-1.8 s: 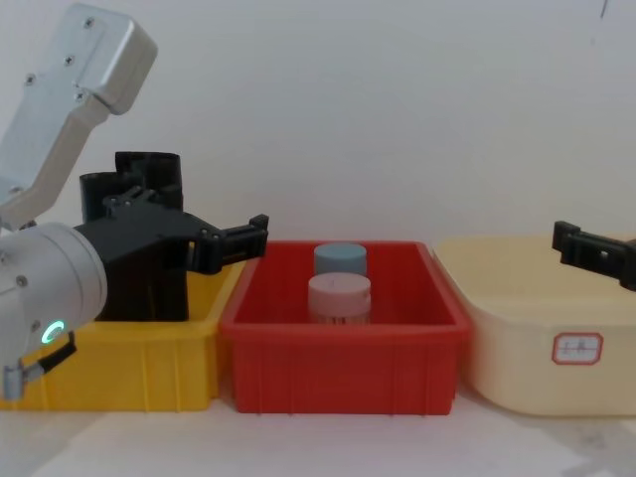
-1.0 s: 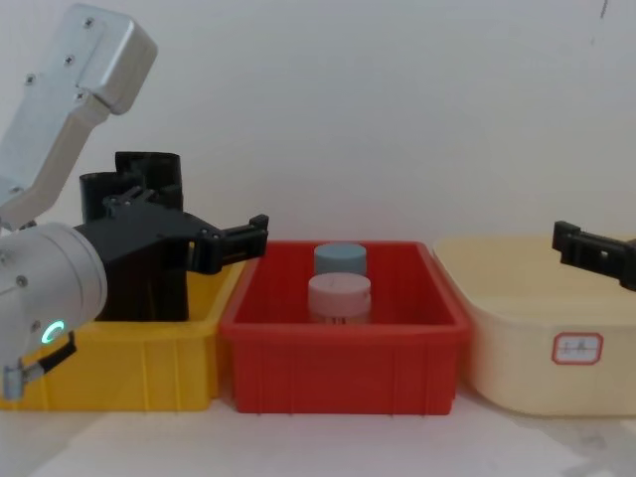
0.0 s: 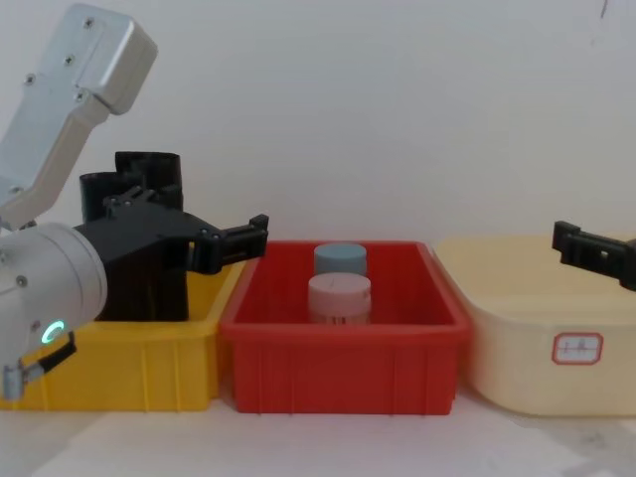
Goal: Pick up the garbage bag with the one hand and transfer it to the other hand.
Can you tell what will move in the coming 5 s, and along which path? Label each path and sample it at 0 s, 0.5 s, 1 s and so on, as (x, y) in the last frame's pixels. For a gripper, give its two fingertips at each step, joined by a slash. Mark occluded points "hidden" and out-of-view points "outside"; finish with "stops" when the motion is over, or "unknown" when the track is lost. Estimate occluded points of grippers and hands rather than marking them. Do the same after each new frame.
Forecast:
black garbage bag roll: (119, 274) (119, 274) (119, 274) (119, 274) (119, 274) (119, 274) (119, 274) (117, 273) (139, 227) (196, 140) (290, 109)
left gripper: (261, 236)/(173, 204) (256, 241)/(167, 208) (225, 260)/(129, 226) (176, 273)/(72, 240) (148, 271)/(42, 236) (158, 251)/(59, 223) (155, 235)/(63, 213) (152, 237)/(82, 224) (173, 189)/(110, 182) (230, 104)/(169, 102) (326, 59)/(267, 60)

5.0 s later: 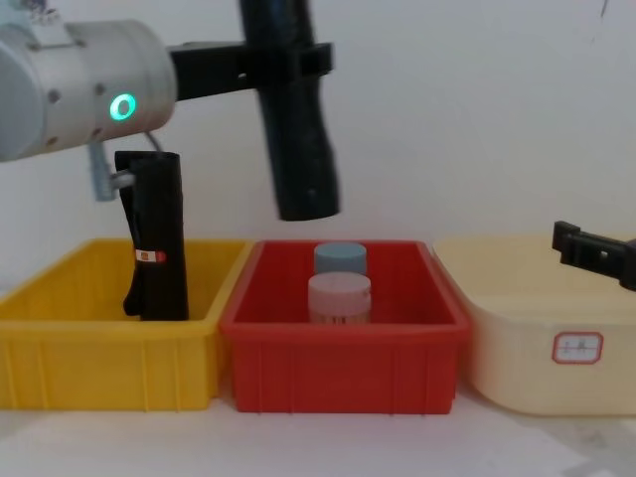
black garbage bag roll: (290, 109) (423, 108) (520, 113) (521, 102) (494, 66) (477, 46) (472, 41) (470, 39) stops
left gripper: (326, 59)/(267, 60) (463, 47)/(408, 50) (568, 53)/(517, 55) (573, 43)/(522, 45) (545, 8)/(496, 11) (526, 0)/(479, 1) (521, 0)/(474, 0) stops
right gripper: (559, 240)/(634, 225) (559, 240)/(634, 225) (559, 240)/(634, 225) (559, 240)/(634, 225) (559, 240)/(634, 225) (548, 216)/(634, 202) (512, 177)/(600, 162) (470, 136)/(555, 120) (427, 94)/(510, 79) (410, 100)/(492, 83) (416, 96)/(471, 85)

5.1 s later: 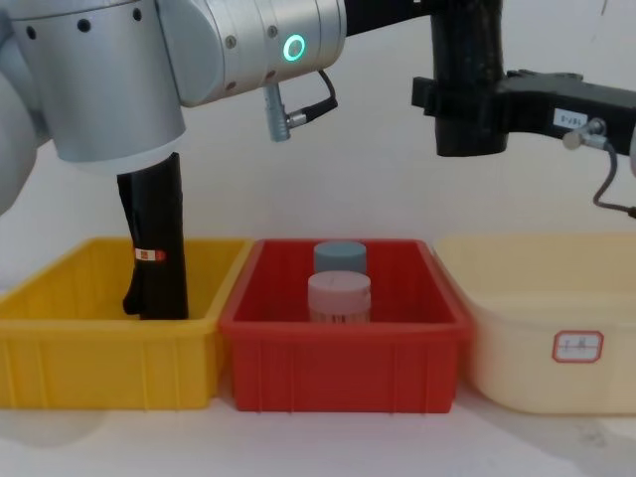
black garbage bag roll: (468, 37) (480, 25) (491, 14) (518, 10) (568, 44) (612, 187) (623, 277) (618, 300) stops
left gripper: (516, 0)/(470, 0) (520, 0)/(463, 0) (524, 0)/(456, 0) (527, 0)/(451, 0) (527, 0)/(451, 0) (527, 0)/(451, 0) (527, 0)/(451, 0) (517, 0)/(441, 0) (458, 0)/(380, 0) (370, 0)/(290, 0) (305, 0)/(224, 0)
right gripper: (418, 94)/(467, 85) (432, 78)/(477, 71) (445, 62)/(488, 56) (475, 56)/(515, 51) (533, 76)/(567, 70) (606, 138)/(616, 129) outside (597, 114)/(634, 107) (546, 129)/(595, 121) (461, 153)/(525, 143) (385, 180)/(459, 168)

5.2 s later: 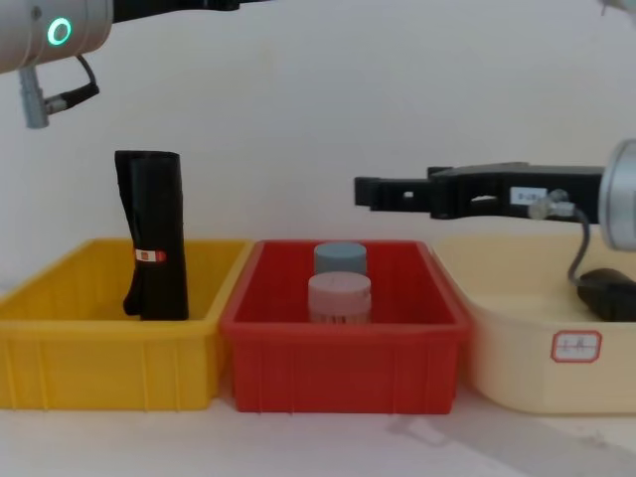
pink-lidded toothpick jar: (340, 325) (340, 325) (340, 325) (340, 325) (343, 323) (346, 321) (370, 272) (441, 185) (514, 166) (515, 228) (489, 287)
left gripper: (291, 0)/(211, 0) (281, 0)/(201, 0) (277, 0)/(197, 0) stops
right gripper: (361, 193)/(433, 180) (326, 232)/(397, 215) (309, 264)/(378, 241) (301, 289)/(367, 259) (306, 294)/(363, 268) (314, 295)/(360, 275) (341, 242)/(384, 228) (414, 148)/(460, 140) (490, 129)/(538, 120) (503, 177)/(559, 165) (511, 200)/(582, 186)

